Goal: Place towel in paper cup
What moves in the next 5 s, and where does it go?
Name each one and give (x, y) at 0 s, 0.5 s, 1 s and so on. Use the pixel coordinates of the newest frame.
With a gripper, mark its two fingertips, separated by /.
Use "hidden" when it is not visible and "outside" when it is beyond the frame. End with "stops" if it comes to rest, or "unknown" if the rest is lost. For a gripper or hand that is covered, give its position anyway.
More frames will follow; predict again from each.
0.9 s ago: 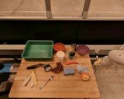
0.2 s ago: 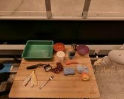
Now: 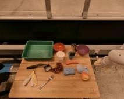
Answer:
light blue towel: (82, 69) (82, 69) (82, 69) (82, 69) (82, 69) (82, 69) (82, 69) (82, 68) (83, 65) (82, 60) (77, 57)
robot's right gripper: (96, 63)/(106, 69) (96, 63)/(106, 69) (95, 63)/(106, 69) (92, 63)/(103, 68) (85, 64)/(95, 68) (80, 67)/(90, 70) (81, 70)/(88, 72) (84, 72)/(85, 72) (86, 68)/(87, 68) (88, 62)/(89, 62) (80, 56)/(81, 56)

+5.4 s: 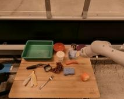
light blue towel: (73, 54) (73, 55) (68, 53) (62, 51) (60, 52) (59, 53) (58, 53) (57, 53) (56, 52) (57, 53) (58, 53)
robot's right gripper: (78, 56)/(79, 56) (78, 56)/(79, 56) (73, 55)/(74, 55) (67, 53)/(68, 53) (64, 53)/(65, 53) (63, 54)/(63, 54) (62, 55)/(63, 55) (60, 56)/(64, 55) (56, 54)/(66, 53) (56, 52)/(66, 51) (58, 46)/(69, 45)

